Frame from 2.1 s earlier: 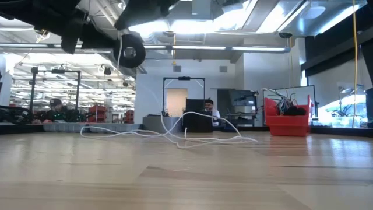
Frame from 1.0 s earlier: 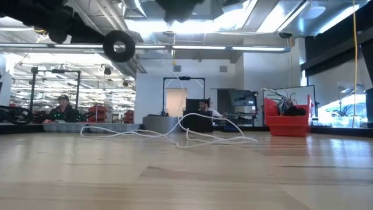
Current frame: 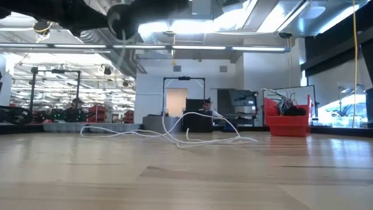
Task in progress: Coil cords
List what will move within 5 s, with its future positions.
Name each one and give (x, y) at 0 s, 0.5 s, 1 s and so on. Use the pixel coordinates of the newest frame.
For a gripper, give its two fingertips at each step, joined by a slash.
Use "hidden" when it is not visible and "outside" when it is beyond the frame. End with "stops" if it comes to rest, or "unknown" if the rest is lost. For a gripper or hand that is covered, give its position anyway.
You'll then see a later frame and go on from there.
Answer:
black spool: (121, 21) (115, 37) (111, 53) (113, 69) (114, 82) (118, 87) (129, 114) (131, 121) (133, 125) stops
white cord: (168, 124) (173, 126) (175, 127) (174, 127) (171, 128) (166, 130) stops
robot's left gripper: (113, 23)/(113, 23) (101, 27)/(101, 27) (104, 56)/(104, 56) (106, 73)/(106, 73) (106, 76)/(106, 76) (110, 76)/(110, 76) (123, 104)/(123, 104) (124, 109)/(124, 112) (114, 106)/(109, 111) (117, 52)/(113, 53) (110, 36)/(107, 35)
robot's right gripper: (120, 22)/(120, 22) (196, 74)/(196, 74) outside outside (185, 16)/(188, 15) (194, 25)/(197, 23) (192, 25)/(195, 22) (190, 24)/(193, 22) (190, 24)/(193, 22) (218, 60)/(220, 54) (196, 62)/(197, 65)

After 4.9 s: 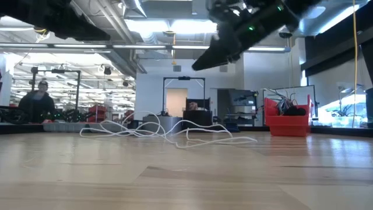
robot's left gripper: (110, 38)/(107, 37) (110, 36)/(107, 34) (110, 37)/(108, 35) (110, 37)/(107, 36) (110, 37)/(107, 36) (109, 33)/(107, 32) (108, 45)/(105, 43) (96, 43)/(91, 40) (100, 52)/(96, 49) stops
robot's right gripper: (192, 69)/(193, 70) (235, 52)/(234, 53) (262, 44)/(261, 45) (274, 39)/(273, 41) (281, 46)/(280, 48) (284, 55)/(284, 57) stops

